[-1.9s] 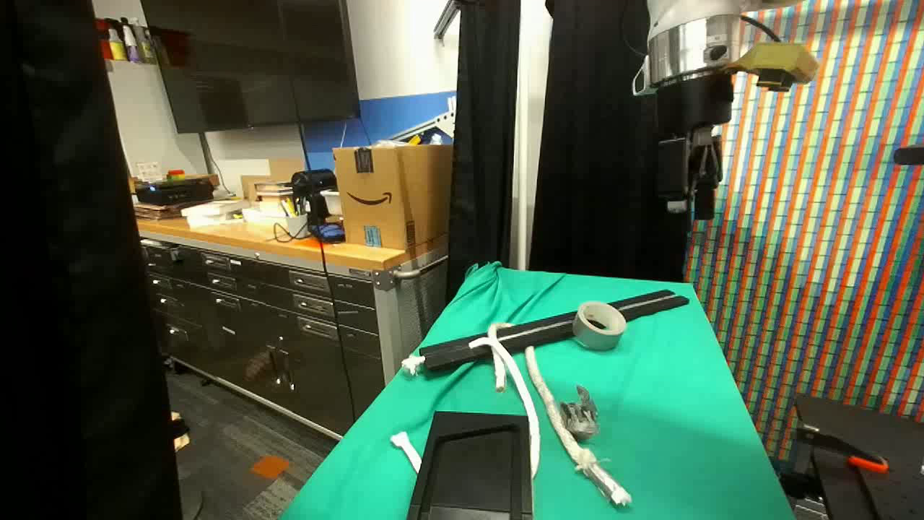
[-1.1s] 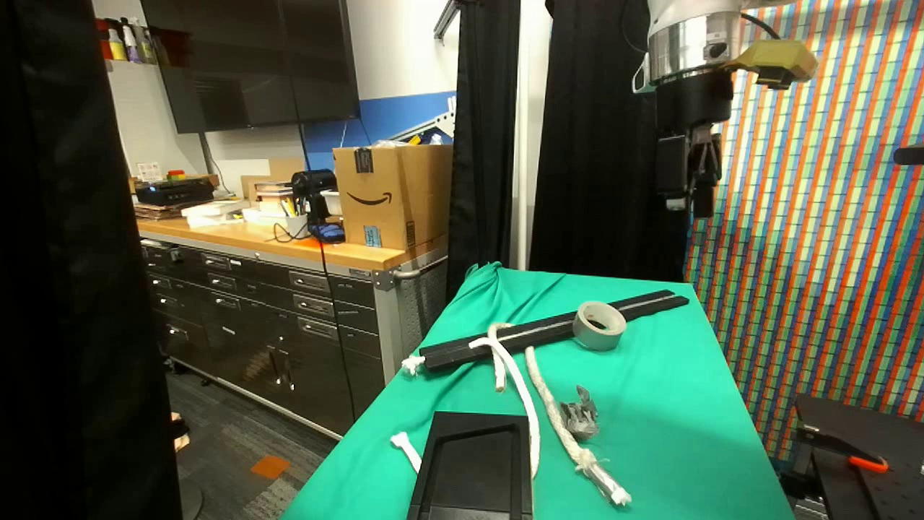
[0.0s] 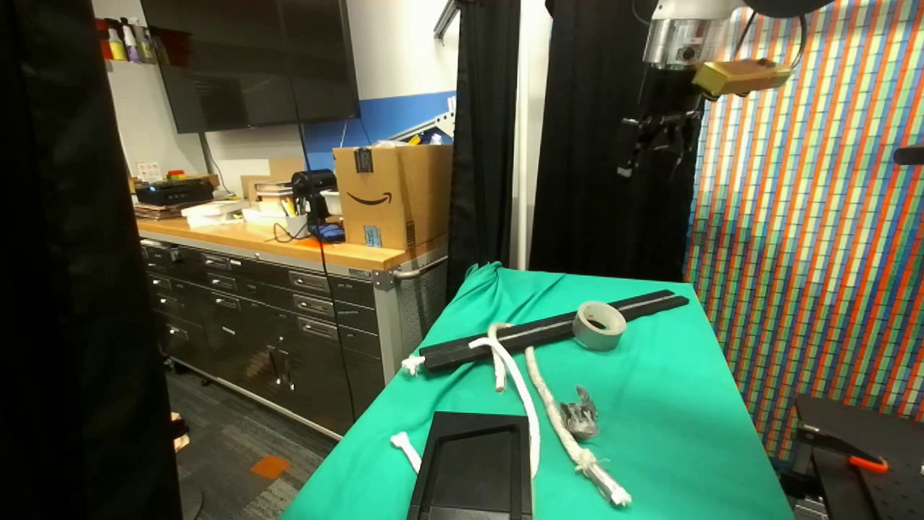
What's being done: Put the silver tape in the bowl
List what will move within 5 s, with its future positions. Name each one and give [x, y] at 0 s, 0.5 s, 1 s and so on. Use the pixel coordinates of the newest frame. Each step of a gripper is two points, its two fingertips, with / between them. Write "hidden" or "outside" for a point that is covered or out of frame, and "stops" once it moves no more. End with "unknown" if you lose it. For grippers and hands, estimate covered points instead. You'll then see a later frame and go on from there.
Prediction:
gripper: [662, 179]/[626, 190] [669, 207]/[632, 217] [660, 242]/[622, 251] [652, 268]/[612, 269] [658, 278]/[620, 281] [659, 290]/[626, 297] [659, 307]/[627, 315] [643, 302]/[610, 309] [633, 301]/[599, 308] stops

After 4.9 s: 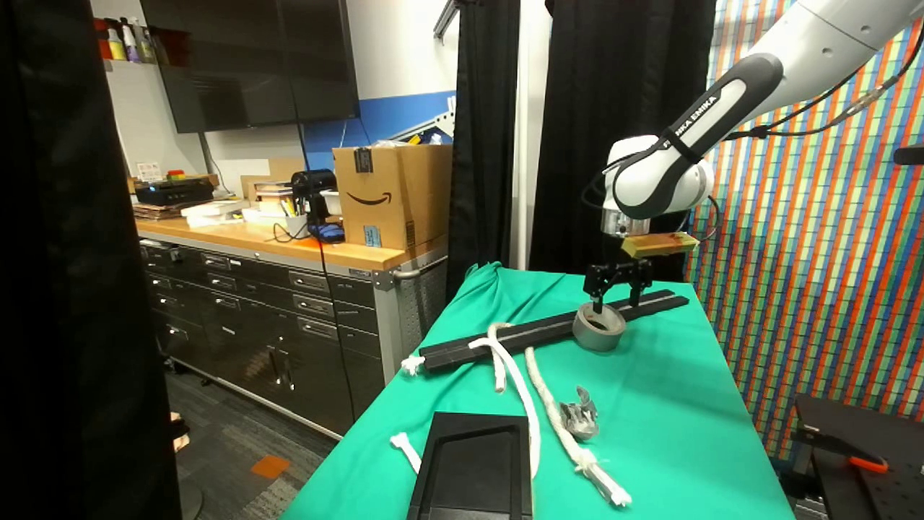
silver tape roll: [599, 326] [599, 326] [599, 326] [601, 325] [602, 323] [610, 321] [630, 316] [650, 312] [671, 333] [681, 373] [667, 434]
gripper: [633, 306]/[599, 313] [634, 312]/[602, 319] [636, 317]/[605, 325] [627, 324]/[613, 328] [621, 325]/[616, 326] [624, 309]/[619, 310] [632, 271]/[627, 273] [660, 288]/[656, 290] [683, 320]/[680, 325] [694, 345]/[692, 351] [680, 410]/[675, 417]

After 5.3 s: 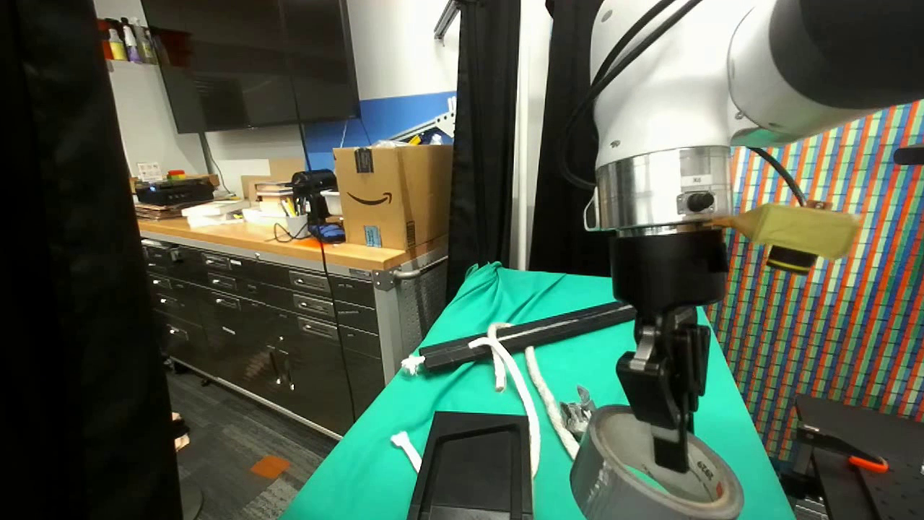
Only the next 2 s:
silver tape roll: [655, 478] [654, 514] [647, 506] hidden hidden
gripper: [676, 453]/[670, 462] [684, 505]/[678, 516] outside outside outside

